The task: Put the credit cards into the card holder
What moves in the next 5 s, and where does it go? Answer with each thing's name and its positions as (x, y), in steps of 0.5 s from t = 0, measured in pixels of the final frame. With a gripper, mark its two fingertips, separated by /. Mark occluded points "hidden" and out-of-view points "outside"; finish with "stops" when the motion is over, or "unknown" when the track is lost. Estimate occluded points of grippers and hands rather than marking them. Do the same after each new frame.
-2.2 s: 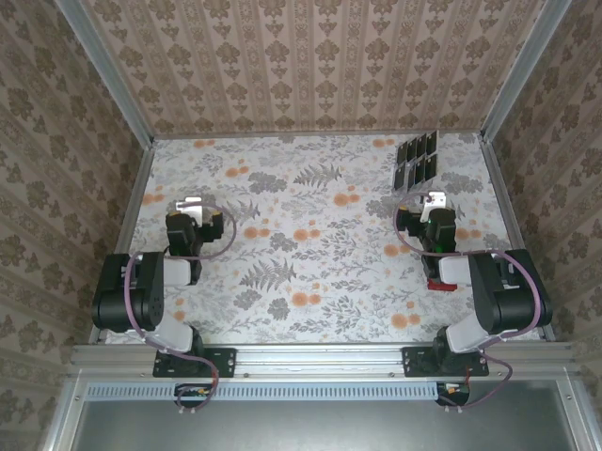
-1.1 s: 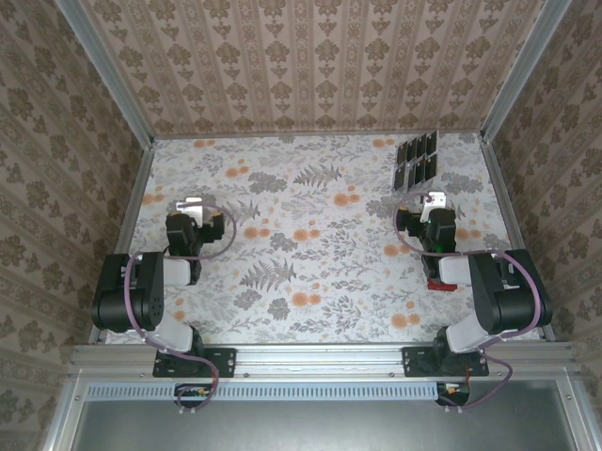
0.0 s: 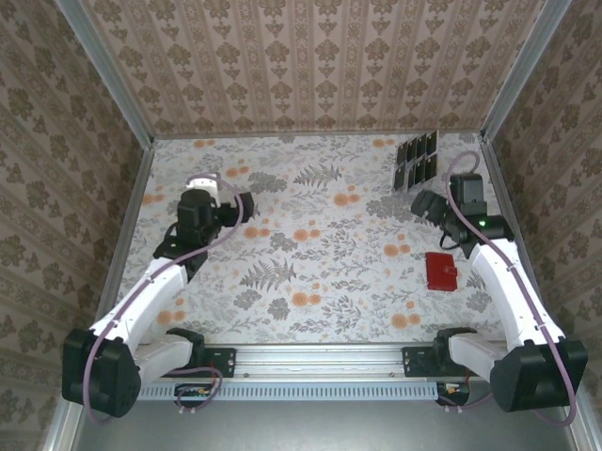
red card holder: (441, 272) (441, 272) (408, 267) (367, 262) (348, 260) (329, 257) (318, 256) (320, 258) stops
robot's left gripper: (211, 198)/(244, 194) (239, 210)/(270, 209) (239, 209)/(271, 207) (240, 209)/(272, 208) (232, 214)/(265, 212) (216, 225)/(247, 215) (216, 227)/(246, 216) stops
robot's right gripper: (422, 203)/(453, 218) (429, 251)/(456, 269) (409, 255)/(427, 269) (343, 255)/(363, 263) (297, 235)/(321, 240) (313, 243)/(330, 238) (314, 248)/(329, 242) (321, 254)/(333, 250) (322, 256)/(335, 251) (321, 256)/(335, 250) (326, 259)/(335, 255)

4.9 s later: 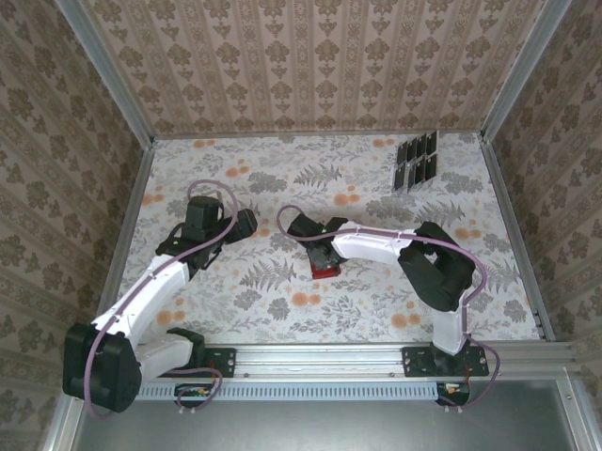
red card holder: (324, 259) (326, 258) (320, 253) (313, 248) (308, 245) (313, 250) (315, 259) (311, 257) (310, 256) (310, 258) (308, 263)
robot's left gripper: (219, 229)/(249, 218) (221, 230)/(251, 220) (247, 228)/(273, 217) (273, 226)/(295, 214) (287, 230)/(305, 220) (304, 229)/(305, 228) (296, 241)/(307, 235) (286, 240)/(302, 233) (288, 239)/(305, 233) (292, 240)/(305, 236) (283, 245)/(293, 242)
robot's right gripper: (325, 259)/(337, 254) (332, 255)/(333, 254) (323, 246)/(324, 246) (318, 244)/(319, 244) (315, 240)/(315, 240) (329, 245)/(330, 245) (333, 250)/(333, 250) (322, 243)/(322, 243) (320, 240)/(320, 241) (320, 241)/(320, 241) (335, 253)/(335, 253)

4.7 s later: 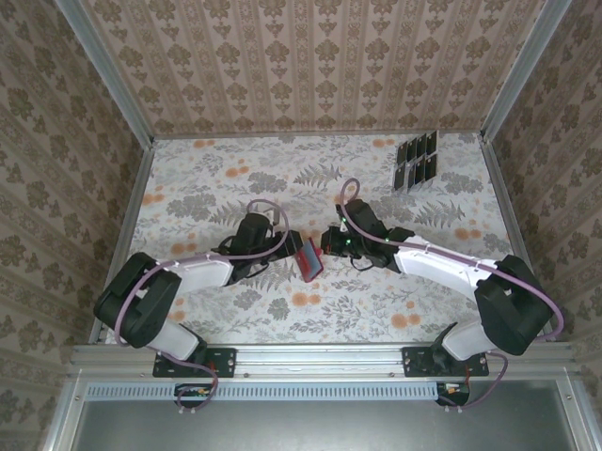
robot's left gripper: (291, 242)/(301, 239) (273, 248)/(286, 244) (257, 261)/(274, 257) (250, 258)/(269, 257) (252, 239)/(273, 240) (259, 247)/(281, 250) (251, 263)/(272, 266) stops
robot's right gripper: (323, 242)/(323, 242) (343, 262)/(343, 262) (345, 262)/(345, 262) (344, 264)/(352, 267) (342, 253)/(352, 257) (323, 256)/(336, 258) (311, 256)/(324, 258) (311, 263)/(324, 265) (305, 262)/(318, 264) (301, 259)/(314, 262) (307, 261)/(320, 262)

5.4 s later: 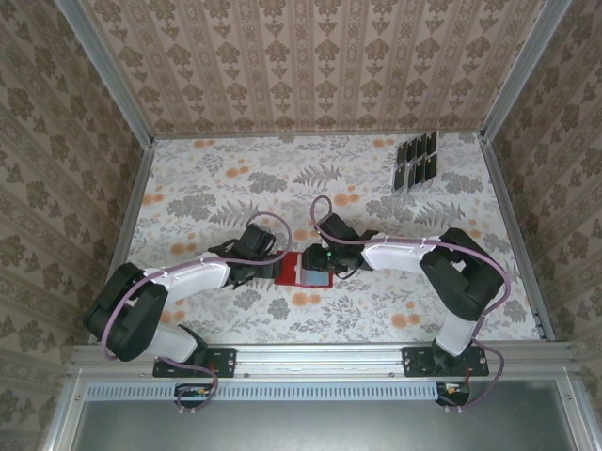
robot's left gripper: (253, 262)/(275, 264) (252, 259)/(275, 261) (263, 260)/(286, 264) (273, 267)/(295, 273) (277, 265)/(300, 271) (277, 266)/(296, 270) stops
robot's right gripper: (306, 263)/(319, 264) (297, 258)/(309, 262) (295, 256)/(306, 261) (295, 255)/(306, 261) (295, 255)/(306, 261) (301, 248)/(314, 255) (306, 250)/(320, 256) (300, 258)/(314, 263) (293, 256)/(307, 262) (296, 250)/(310, 256) (298, 251)/(312, 257)

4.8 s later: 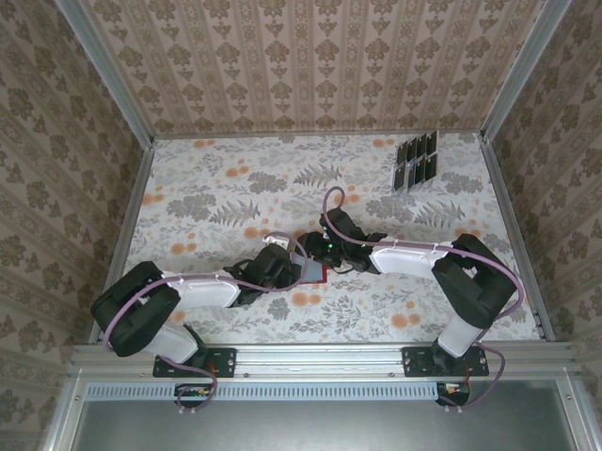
robot's left gripper: (275, 264)/(295, 269) (275, 264)/(295, 268) (275, 264)/(295, 268) (262, 261)/(287, 266) (235, 256)/(263, 255) (231, 259)/(260, 256) (241, 253)/(271, 251) (245, 246)/(274, 244) stops
robot's right gripper: (298, 248)/(312, 254) (299, 256)/(314, 261) (294, 255)/(308, 261) (290, 256)/(304, 262) (267, 255)/(281, 260) (267, 255)/(282, 259) (328, 202)/(344, 208) (370, 177)/(387, 180) (389, 172)/(406, 175) (391, 180)/(408, 183) (393, 193)/(410, 196)

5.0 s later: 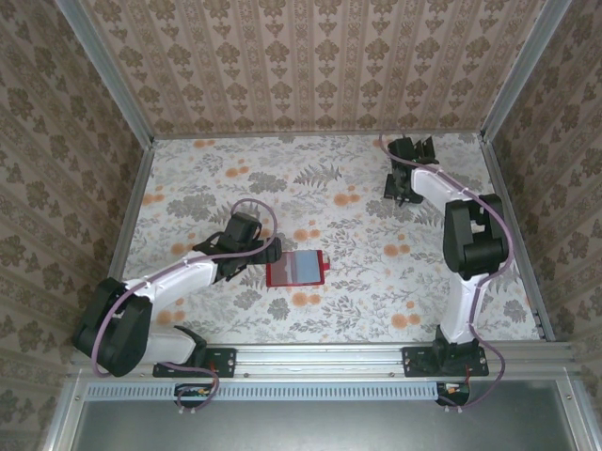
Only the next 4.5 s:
clear rack with black cards: (414, 172) (402, 197) (395, 205) stops
black credit card: hidden hidden (381, 225) (381, 225) (381, 225) (381, 225) (381, 225) (381, 225) (377, 218) (373, 210)
robot's right gripper: (393, 194)/(410, 196) (382, 222)/(399, 225) (372, 208)/(389, 209) (373, 218)/(387, 217) (376, 222)/(389, 221) (379, 223)/(387, 222) (380, 223)/(386, 222) (381, 223)/(385, 222) (382, 221)/(383, 221) (372, 204)/(373, 204)

